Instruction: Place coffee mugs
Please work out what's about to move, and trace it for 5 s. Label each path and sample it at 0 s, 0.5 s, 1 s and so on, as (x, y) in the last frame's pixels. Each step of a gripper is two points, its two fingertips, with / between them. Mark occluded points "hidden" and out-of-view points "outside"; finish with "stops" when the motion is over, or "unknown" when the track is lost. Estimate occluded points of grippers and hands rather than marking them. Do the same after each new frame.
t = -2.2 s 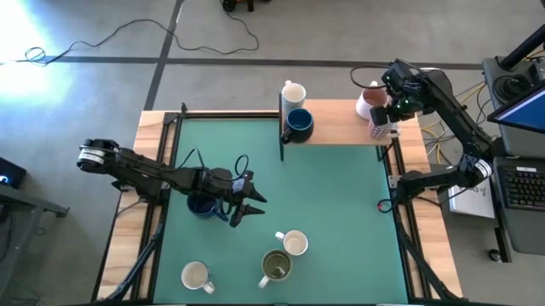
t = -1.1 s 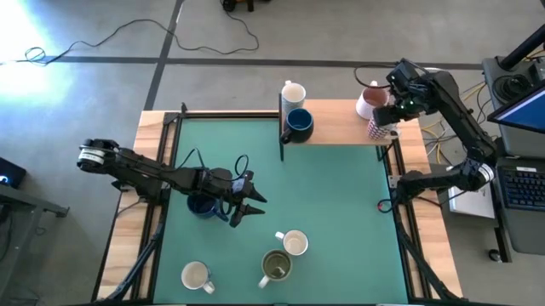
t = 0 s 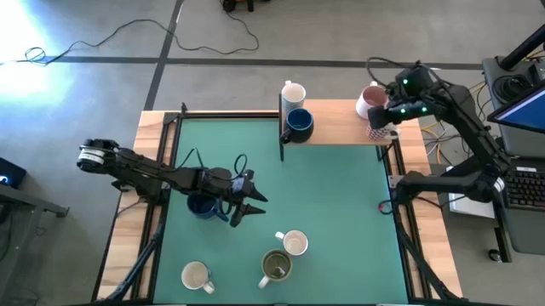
white mug with blue pattern: (294, 242) (294, 242) (294, 242) (294, 242) (294, 242) (294, 242) (296, 243) (313, 218) (324, 191) (325, 180) (325, 181)
robot's right gripper: (369, 115)/(372, 115) (350, 136)/(352, 135) (325, 178)/(326, 175) (314, 217)/(315, 211) (305, 230)/(304, 223) (297, 234)/(296, 227) (296, 232)/(296, 232) (314, 209)/(314, 209) (330, 185)/(330, 185) (330, 173)/(330, 173) (330, 173)/(330, 173)

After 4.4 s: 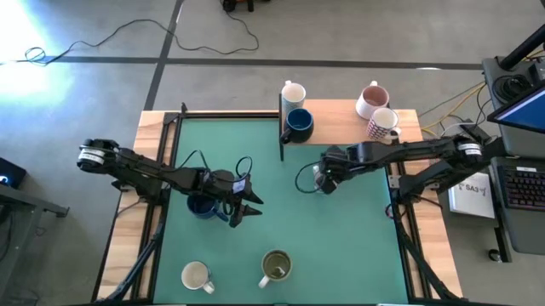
white mug with blue pattern: (325, 179) (326, 181) (323, 179) (324, 176) (324, 177) (324, 169) (331, 150) (338, 134) (336, 122) (334, 117) (332, 114)
robot's left gripper: (263, 205)/(262, 213) (264, 202)/(263, 211) (264, 202)/(263, 211) (264, 202)/(263, 211) (264, 202)/(263, 211) (264, 202)/(263, 210) (264, 202)/(263, 211) (264, 201)/(263, 210) (266, 197)/(265, 206) (266, 192)/(266, 200) (266, 188)/(265, 197)
robot's right gripper: (329, 174)/(329, 174) (331, 174)/(331, 174) (327, 173)/(328, 172) (329, 168)/(330, 167) (329, 170)/(329, 170) (334, 161)/(334, 161) (340, 141)/(340, 141) (346, 125)/(346, 125) (343, 112)/(343, 112) (342, 104)/(342, 104) (336, 102)/(339, 99)

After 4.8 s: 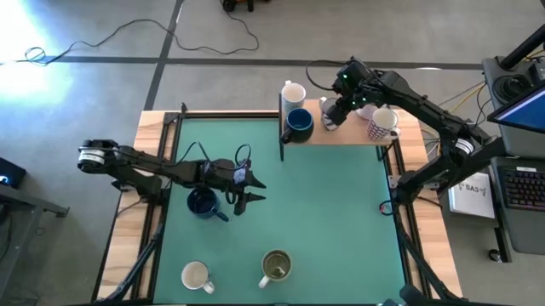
white mug with blue pattern: (332, 114) (332, 114) (332, 114) (332, 115) (332, 112) (330, 108) (327, 103) (324, 99) stops
robot's right gripper: (337, 103)/(339, 101) (340, 96)/(343, 93) (338, 113)/(339, 110) (332, 119)/(334, 113) (328, 121)/(329, 117) (328, 120)/(328, 119) (324, 112)/(324, 111) (321, 106)/(321, 105) stops

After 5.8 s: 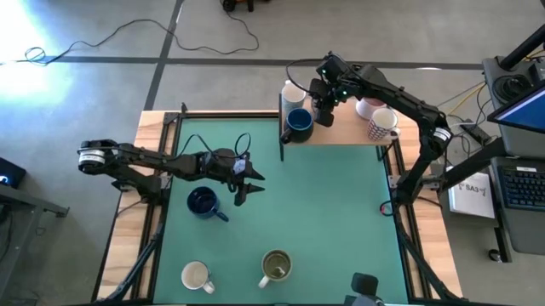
navy blue mug: (204, 203) (204, 203) (204, 203) (204, 203) (204, 203) (204, 203) (204, 203) (204, 203) (204, 203) (229, 202) (252, 199)
robot's left gripper: (265, 180)/(265, 188) (265, 180)/(265, 189) (265, 181)/(264, 189) (265, 182)/(265, 190) (265, 183)/(265, 190) (257, 208)/(258, 214) (240, 203)/(242, 211) (208, 201)/(214, 208) (211, 200)/(218, 205) (233, 201)/(234, 201) (258, 205)/(258, 205)
robot's right gripper: (315, 104)/(315, 102) (314, 104)/(315, 101) (316, 103)/(317, 100) (320, 100)/(321, 97) (323, 129)/(323, 127) (319, 185)/(319, 182) (318, 198)/(318, 195) (317, 199)/(317, 195) (319, 198)/(320, 195) (320, 198)/(320, 195) (327, 196)/(327, 193)

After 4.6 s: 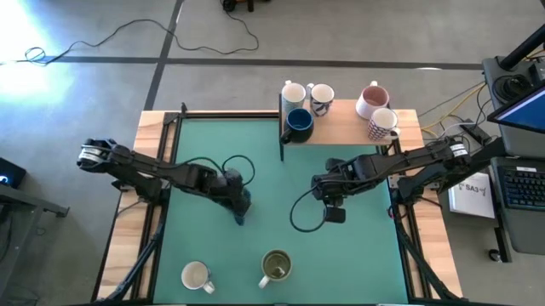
navy blue mug: (236, 202) (256, 198) (270, 194) (275, 193) (274, 195) (274, 195) (282, 192) (284, 190) (282, 190) stops
robot's left gripper: (241, 200)/(241, 201) (262, 206)/(262, 206) (278, 198)/(278, 199) (283, 197)/(284, 199) (268, 199)/(267, 203) (269, 199)/(268, 203) (283, 200)/(283, 200) (291, 196)/(291, 196) (289, 200)/(290, 202) (276, 199)/(274, 203) (278, 197)/(277, 199)

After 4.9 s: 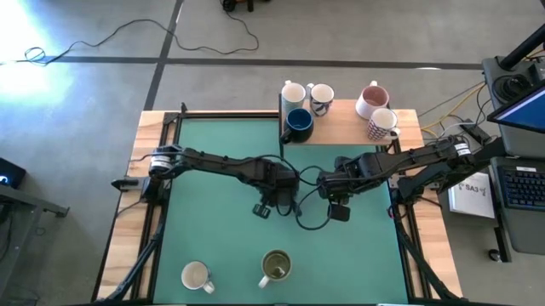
navy blue mug: (278, 190) (278, 190) (278, 190) (276, 191) (279, 195) (282, 200) (283, 203) stops
robot's left gripper: (277, 196)/(275, 200) (281, 197)/(281, 197) (286, 201)/(287, 204) (268, 200)/(266, 204) (270, 198)/(269, 202) (285, 209)/(285, 209) (284, 213)/(284, 214) (281, 208)/(281, 212) (262, 197)/(262, 202) (246, 174)/(248, 179) (244, 176)/(246, 180)
robot's right gripper: (329, 196)/(330, 193) (329, 196)/(329, 193) (329, 196)/(329, 193) (329, 196)/(329, 193) (329, 196)/(329, 193) (329, 196)/(329, 193) (328, 196)/(329, 193) (329, 196)/(329, 193) (327, 192)/(328, 189) (299, 189)/(300, 185) (291, 183)/(294, 177)

